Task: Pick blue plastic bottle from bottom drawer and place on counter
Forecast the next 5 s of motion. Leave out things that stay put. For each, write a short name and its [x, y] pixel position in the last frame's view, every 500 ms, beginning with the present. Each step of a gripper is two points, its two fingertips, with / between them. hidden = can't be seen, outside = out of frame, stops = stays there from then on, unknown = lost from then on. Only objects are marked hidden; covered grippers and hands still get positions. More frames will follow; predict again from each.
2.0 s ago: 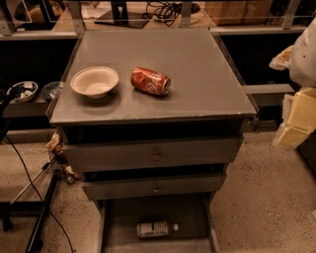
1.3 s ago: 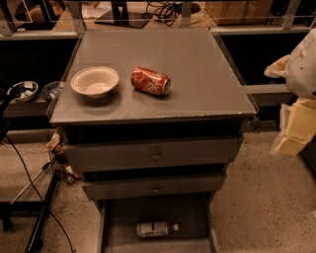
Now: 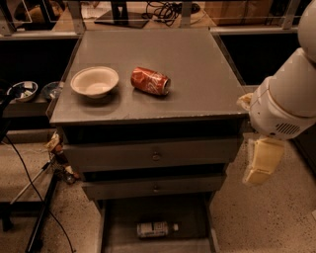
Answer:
robot gripper with yellow fingers: [238, 101]/[248, 182] [225, 119]/[235, 194] [213, 130]/[225, 202] [209, 135]/[220, 205] [199, 147]/[208, 214] [199, 149]/[206, 217] [189, 162]/[197, 226] [183, 168]/[191, 230] [178, 174]/[185, 233] [176, 179]/[182, 237] [173, 183]/[178, 239]

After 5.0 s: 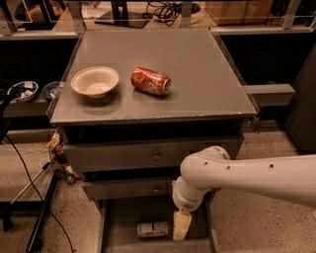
robot gripper with yellow fingers: [173, 183]/[178, 239] [174, 184]/[178, 240] [176, 186]/[176, 240] [177, 188]/[175, 240] [175, 189]/[174, 241] [171, 192]/[172, 241] [169, 193]/[169, 241] [167, 197]/[168, 244] [164, 201]/[166, 247] [162, 206]/[164, 251] [158, 209]/[159, 251]

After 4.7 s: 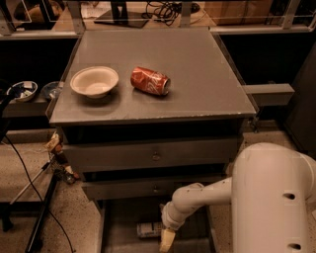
robot gripper with yellow fingers: [161, 206]/[163, 251] [156, 210]/[158, 251] [153, 211]/[154, 251] [152, 211]/[153, 251] [153, 212]/[154, 251] [156, 213]/[157, 251] [158, 212]/[159, 251] [159, 210]/[158, 249] [158, 213]/[157, 250] [158, 215]/[155, 249] [157, 218]/[155, 247]

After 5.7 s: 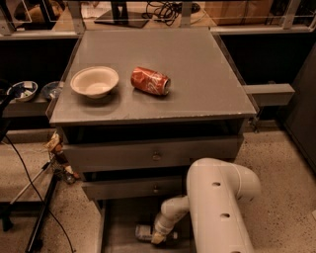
clear plastic bottle with blue-white label: [156, 234] [157, 232] [162, 231] [167, 230] [173, 228] [178, 228] [180, 226] [187, 220] [189, 217] [194, 216] [197, 212]
robot gripper with yellow fingers: [157, 223]/[155, 243] [159, 222]/[157, 241] [164, 221]/[161, 240] [169, 219]/[166, 239] [174, 218]/[172, 238] [180, 218]/[177, 239] [182, 215]/[179, 236] [188, 209]/[185, 230] [191, 207]/[188, 228] [195, 205]/[192, 228] [198, 201]/[196, 225]

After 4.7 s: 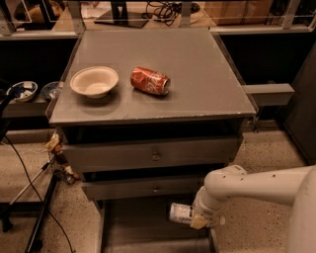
clear plastic bottle with blue-white label: [196, 216] [199, 211] [204, 208] [208, 204] [209, 199] [214, 193] [224, 186] [226, 185] [231, 180] [235, 177] [239, 172]
robot gripper with yellow fingers: [197, 205]/[194, 228] [200, 199]/[197, 224] [204, 196]/[201, 221] [208, 191]/[204, 218] [210, 186]/[205, 212] [215, 180]/[208, 206] [225, 172]/[217, 198] [227, 171]/[218, 197] [232, 168]/[222, 192] [235, 165]/[225, 188] [240, 161]/[229, 182]

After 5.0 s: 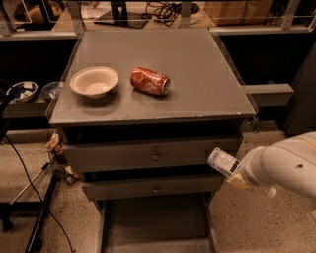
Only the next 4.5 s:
clear plastic bottle with blue-white label: [239, 172] [251, 164] [257, 160] [262, 157] [267, 153] [263, 148] [262, 137] [258, 128] [255, 120] [252, 112]
robot gripper with yellow fingers: [240, 161]/[229, 182] [253, 151]/[240, 174] [260, 146]/[246, 169] [264, 143]/[250, 168] [268, 138]/[257, 166] [265, 134]/[253, 162] [263, 123]/[252, 151] [260, 112]/[248, 142] [258, 105]/[246, 134] [255, 97]/[243, 126]

